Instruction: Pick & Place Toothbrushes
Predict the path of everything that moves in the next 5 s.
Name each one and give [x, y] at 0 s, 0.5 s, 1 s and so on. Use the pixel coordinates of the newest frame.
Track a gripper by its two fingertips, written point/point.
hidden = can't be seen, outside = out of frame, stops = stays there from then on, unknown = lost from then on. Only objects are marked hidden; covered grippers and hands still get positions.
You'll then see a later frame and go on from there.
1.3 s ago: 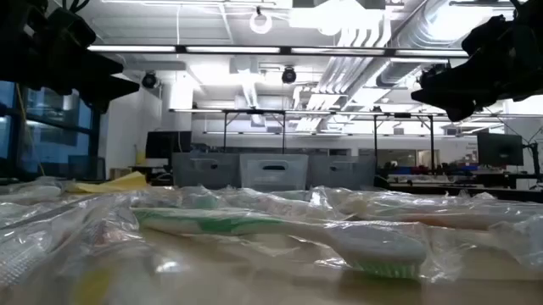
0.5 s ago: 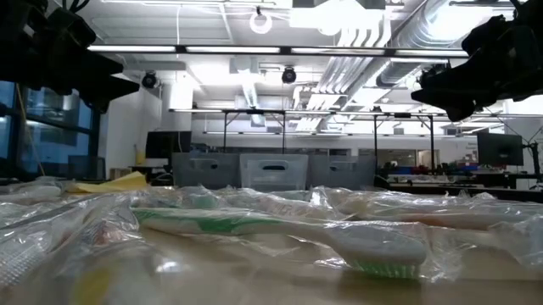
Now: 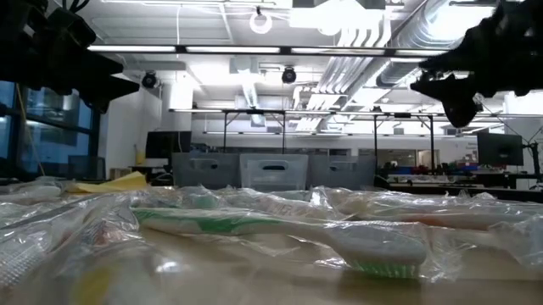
wrapped pale toothbrush: hidden hidden hidden hidden hidden hidden [502, 125] [414, 122] [343, 119] [336, 136] [339, 163]
robot's right gripper: [416, 66]/[410, 86] [426, 65]/[430, 90] outside outside outside outside outside [366, 106]/[366, 106] [320, 101]/[320, 101] [320, 129]/[320, 129] [324, 154]/[325, 154]

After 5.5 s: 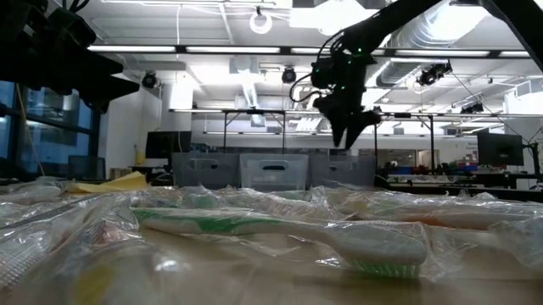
wrapped white toothbrush: [480, 198] [480, 198] [480, 198] [480, 198] [480, 198] [479, 199] [438, 166] [371, 110] [294, 104] [271, 142] [278, 166]
robot's right gripper: [341, 145]/[351, 147] [397, 131]/[404, 130] [450, 150]/[463, 145] [465, 172]/[489, 169] [473, 194]/[500, 192] [473, 216]/[500, 213] [490, 200]/[492, 200] [348, 98]/[349, 99] [284, 102]/[284, 102] [263, 138]/[264, 139] [280, 163]/[285, 164]

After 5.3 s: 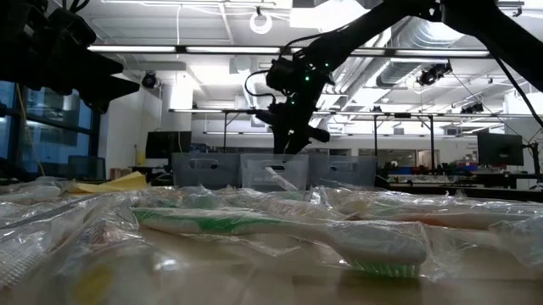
wrapped orange and white toothbrush: [420, 196] [420, 196] [420, 196] [422, 196] [416, 183] [362, 143] [294, 125] [279, 157] [270, 175] stops
robot's right gripper: [277, 157]/[285, 159] [324, 136]/[339, 135] [374, 182]/[391, 175] [386, 206]/[403, 200] [380, 193]/[380, 192] [312, 110]/[312, 110] [265, 106]/[266, 106] [259, 135]/[261, 136] [280, 130]/[287, 133] [330, 121]/[338, 121] [366, 167]/[374, 165]

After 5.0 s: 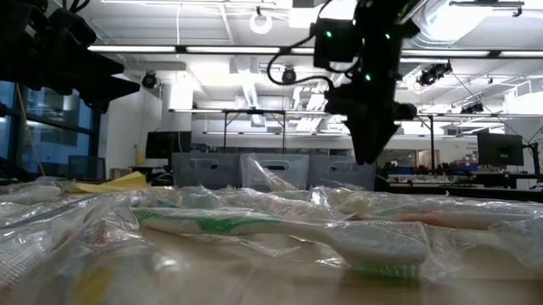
wrapped red and white toothbrush: hidden hidden hidden hidden [367, 186] [317, 133] [278, 110] [266, 134] [269, 163] [278, 175] [280, 176]
robot's right gripper: [366, 167]/[374, 165] [367, 186]/[375, 185] [360, 188]/[369, 188] [366, 198]/[373, 198] [357, 190]/[358, 190] [312, 125]/[312, 125] [277, 101]/[277, 101] [248, 130]/[249, 130] [265, 156]/[265, 156] [278, 169]/[279, 169] [277, 153]/[285, 157]

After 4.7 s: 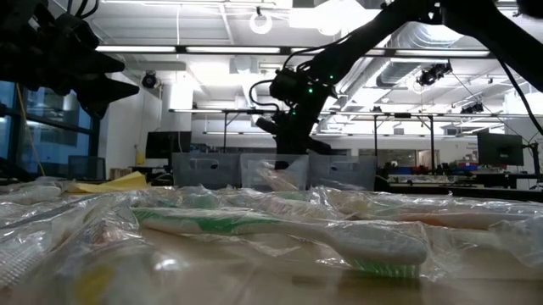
wrapped pink toothbrush: hidden hidden hidden hidden hidden hidden [384, 199] [379, 164] [333, 130] [290, 107] [277, 145]
robot's right gripper: [277, 169]/[279, 169] [291, 145]/[303, 150] [336, 147]/[343, 144] [365, 172]/[371, 169] [357, 189]/[366, 186] [362, 205]/[371, 202] [365, 206]/[368, 205] [365, 163]/[366, 163] [321, 136]/[322, 136] [283, 107]/[284, 108] [268, 145]/[269, 145]

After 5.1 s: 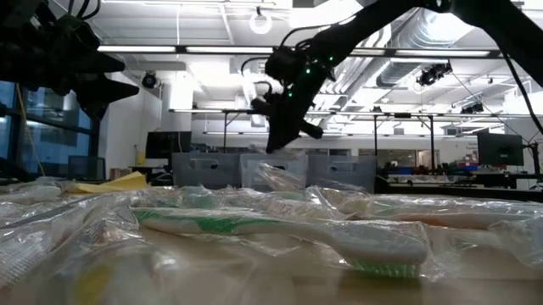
wrapped pink toothbrush: [275, 153] [276, 167] [277, 173] stops
wrapped pale toothbrush: hidden hidden hidden hidden hidden hidden [386, 201] [366, 174] [341, 151] [299, 140] [274, 146]
robot's right gripper: [270, 153]/[271, 153] [272, 156]/[278, 157] [274, 140]/[287, 144] [314, 123]/[324, 125] [355, 177]/[362, 173] [376, 190]/[382, 185] [376, 206]/[383, 201] [378, 211]/[378, 211] [321, 138]/[321, 138] [276, 106]/[277, 107] [268, 149]/[268, 149]

